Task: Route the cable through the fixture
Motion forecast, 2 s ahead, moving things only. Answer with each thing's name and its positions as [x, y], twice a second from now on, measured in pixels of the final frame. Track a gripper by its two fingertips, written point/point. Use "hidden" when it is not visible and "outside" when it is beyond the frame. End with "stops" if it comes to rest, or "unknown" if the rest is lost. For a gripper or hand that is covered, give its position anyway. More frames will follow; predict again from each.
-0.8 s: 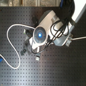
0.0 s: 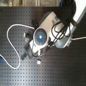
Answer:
robot gripper: [40, 40]/[42, 40] [42, 39]/[44, 39] [44, 38]/[45, 38] [45, 38]/[46, 37] [43, 37]/[45, 36]

